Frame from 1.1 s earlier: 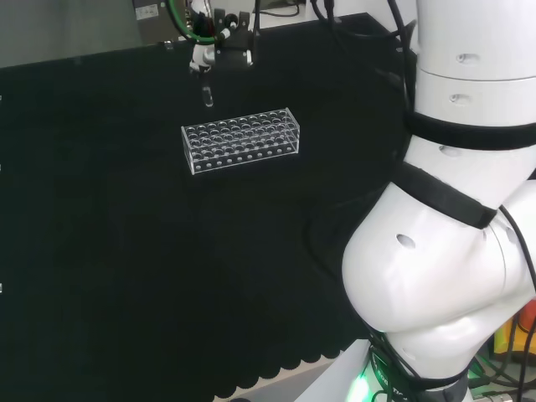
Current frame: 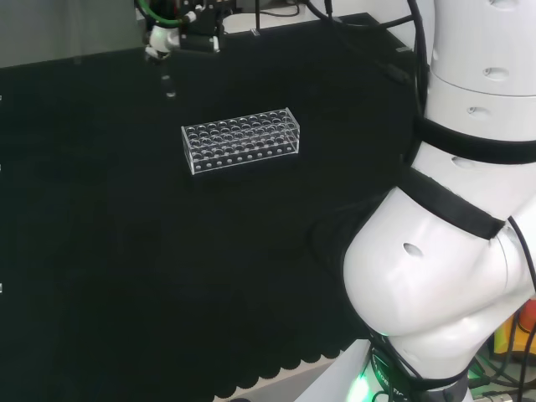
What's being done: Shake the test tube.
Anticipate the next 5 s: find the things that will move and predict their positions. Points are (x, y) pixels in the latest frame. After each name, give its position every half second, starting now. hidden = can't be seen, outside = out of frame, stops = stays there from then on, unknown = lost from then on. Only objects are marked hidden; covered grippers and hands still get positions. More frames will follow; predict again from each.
clear glass test tube: (166, 75) (215, 67) (265, 60) (295, 54) (270, 56) (224, 65) (203, 67) (242, 61) (276, 55) (281, 53) (208, 70)
robot's hand: (162, 54) (158, 52) (238, 46) (308, 33) (271, 38) (197, 46) (171, 46) (239, 44) (306, 32) (278, 35) (204, 48)

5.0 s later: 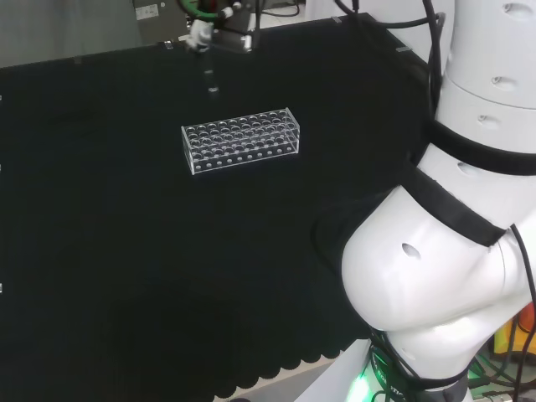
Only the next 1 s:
clear glass test tube: (208, 70) (174, 72) (226, 72)
robot's hand: (204, 48) (172, 49) (221, 53)

